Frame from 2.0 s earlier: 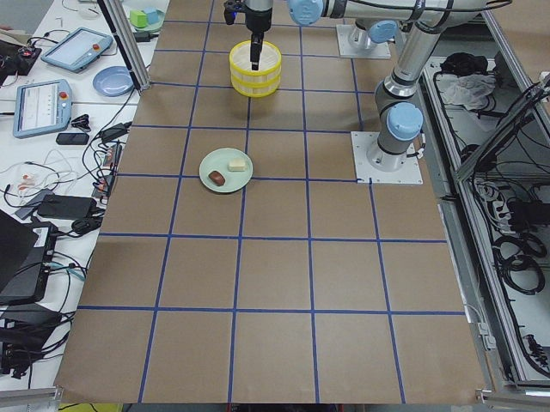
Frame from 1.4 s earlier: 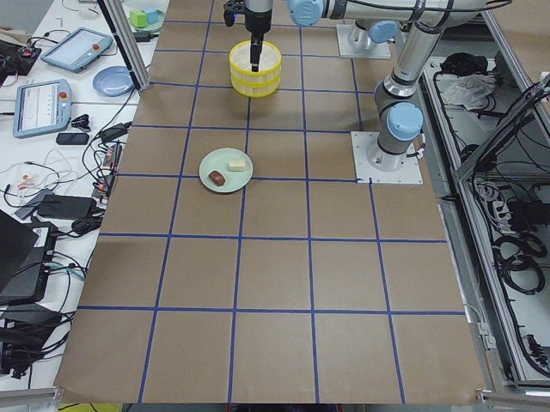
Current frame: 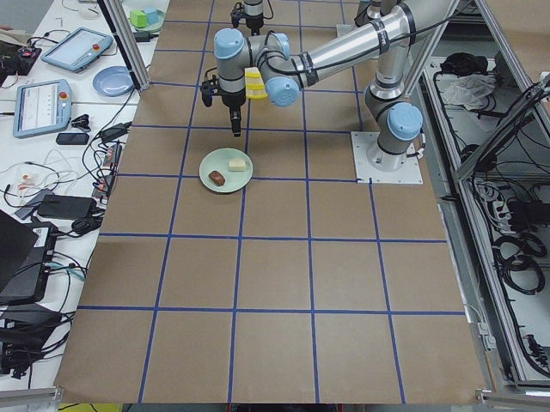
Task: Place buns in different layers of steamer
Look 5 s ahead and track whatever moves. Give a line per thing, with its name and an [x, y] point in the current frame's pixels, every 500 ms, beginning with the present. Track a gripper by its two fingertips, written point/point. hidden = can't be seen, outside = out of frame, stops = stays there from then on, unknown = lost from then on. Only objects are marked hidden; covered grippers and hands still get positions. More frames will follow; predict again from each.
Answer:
yellow steamer layer with white liner: [255, 63] [253, 41] [252, 20] [256, 10] [260, 0] [260, 0] [260, 0] [260, 0] [260, 0] [257, 11] [254, 24]
cream-colored bun: [237, 165] [237, 165] [237, 165] [235, 164] [233, 161] [225, 126] [223, 93] hidden hidden hidden hidden
robot's left gripper: [237, 138]/[236, 119] [232, 159]/[230, 141] [234, 171]/[231, 152] [238, 174]/[234, 158] [233, 168]/[232, 165] [219, 138]/[218, 136] [226, 90]/[225, 88] [247, 63]/[246, 62] [259, 66]/[257, 61] [261, 70]/[256, 54] [254, 79]/[250, 63]
robot's right gripper: [256, 57]/[256, 50] [256, 40]/[256, 39] [252, 4]/[252, 3] outside outside outside outside outside outside outside [251, 3]/[251, 2]

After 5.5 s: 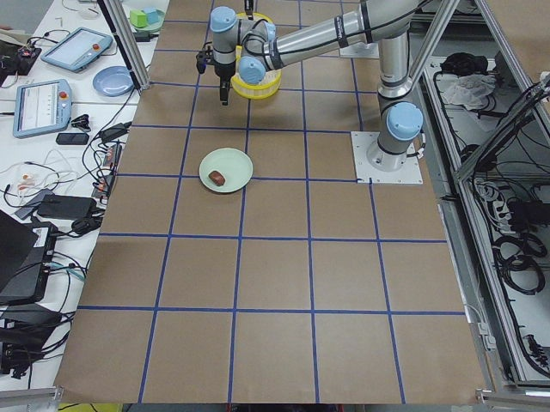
yellow steamer layer with white liner: [252, 35] [253, 46] [255, 57] [255, 63] stops
brown bun: [217, 178] [217, 178] [217, 178] [217, 178] [217, 178] [217, 178] [215, 154] [217, 125] [230, 87] [250, 58] [256, 55]
robot's left gripper: [226, 105]/[228, 89] [215, 137]/[223, 121] [212, 160]/[224, 144] [210, 181]/[224, 164] [209, 184]/[222, 170] [213, 180]/[218, 176] [209, 167]/[211, 165] [213, 130]/[214, 129] [229, 87]/[229, 85] [251, 59]/[250, 57] [262, 55]/[258, 45]
robot's right gripper: [250, 23]/[251, 22] [254, 46]/[254, 45] [257, 52]/[257, 51] [257, 54]/[257, 52] [253, 50]/[253, 49] [252, 48]/[252, 47] [254, 50]/[254, 49] [255, 51]/[255, 50] [254, 46]/[254, 42] [257, 12]/outside outside

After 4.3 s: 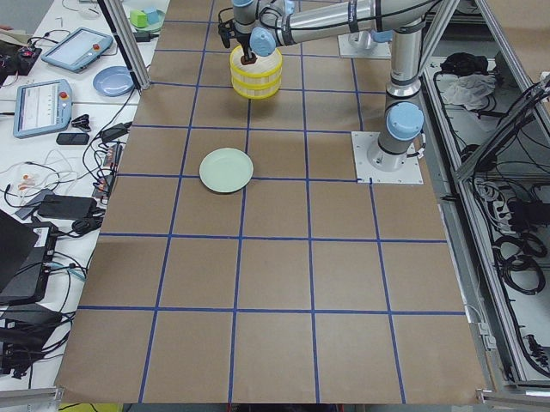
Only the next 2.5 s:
brown bun: [248, 59] [254, 56] [259, 53] stops
robot's left gripper: [245, 65]/[244, 64] [260, 54]/[258, 49] [263, 56]/[257, 38] [255, 55]/[251, 37] [240, 71]/[241, 53] [244, 75]/[249, 59]
robot's right gripper: [255, 23]/[255, 12] outside outside stops

